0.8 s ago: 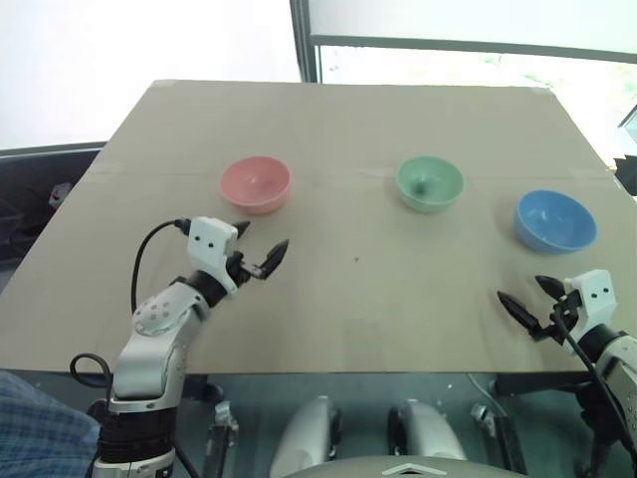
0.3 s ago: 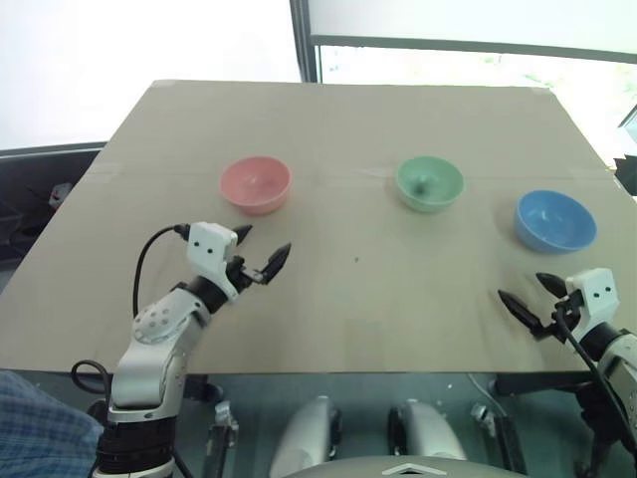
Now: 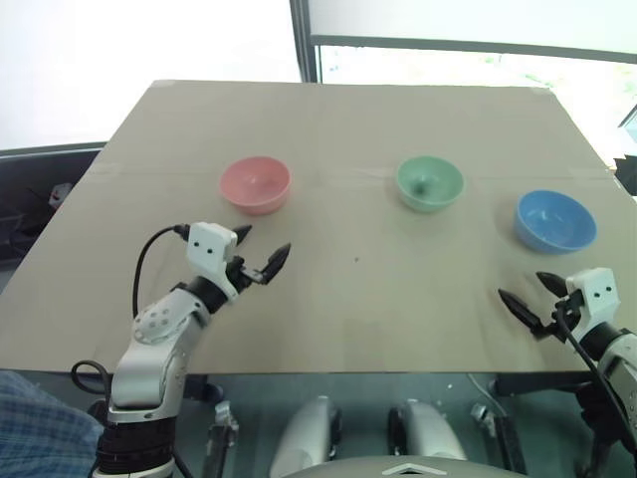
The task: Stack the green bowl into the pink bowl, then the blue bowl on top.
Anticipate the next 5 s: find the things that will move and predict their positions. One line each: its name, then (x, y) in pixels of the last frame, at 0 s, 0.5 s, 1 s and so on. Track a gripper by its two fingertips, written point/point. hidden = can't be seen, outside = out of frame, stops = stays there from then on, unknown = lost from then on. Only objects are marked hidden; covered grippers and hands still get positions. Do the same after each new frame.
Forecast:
pink bowl: (256, 185) (256, 185) (256, 185) (256, 185) (261, 182) (266, 178) (288, 185) (356, 227) (370, 244) (358, 242) (358, 242)
left gripper: (253, 225)/(292, 243) (260, 221)/(298, 241) (254, 204)/(292, 220) (249, 190)/(288, 202) (264, 192)/(291, 203) (279, 194)/(294, 203) (304, 208)/(310, 216) (353, 251)/(347, 278) (356, 232)/(350, 280) (311, 181)/(332, 219) (272, 188)/(299, 221)
right gripper: (535, 272)/(498, 289) (525, 265)/(489, 285) (496, 233)/(463, 261) (474, 207)/(442, 242) (471, 206)/(439, 242) (469, 204)/(437, 241) (467, 203)/(435, 241) (469, 202)/(437, 240) (473, 203)/(441, 240) (475, 198)/(444, 234) (442, 190)/(420, 225)

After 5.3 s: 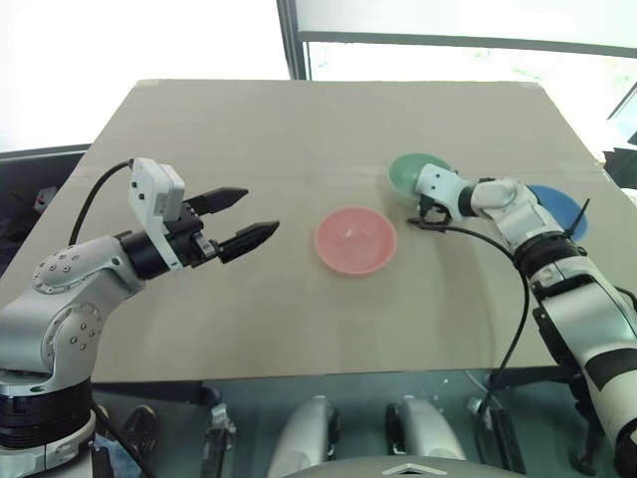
green bowl: (421, 181) (424, 173) (393, 173) (369, 193) (364, 222) (361, 239) stops
blue bowl: (555, 221) (555, 221) (555, 221) (555, 221) (555, 221) (555, 221) (555, 221) (535, 203) (477, 169) (406, 191) (356, 226)
left gripper: (249, 191)/(280, 222) (261, 192)/(291, 227) (274, 193)/(301, 229) (287, 191)/(312, 228) (300, 185)/(322, 224) (328, 180)/(346, 220) (363, 173)/(376, 217) (357, 171)/(371, 215) (337, 167)/(354, 208) (305, 167)/(324, 205) (283, 166)/(305, 203)
right gripper: (422, 185)/(406, 220) (410, 194)/(405, 203) (390, 198)/(380, 212) (392, 197)/(379, 217) (418, 189)/(405, 211) (477, 194)/(462, 214) (535, 215)/(521, 235) (511, 218)/(504, 226) (454, 196)/(446, 202) (395, 197)/(381, 218) (360, 202)/(336, 244)

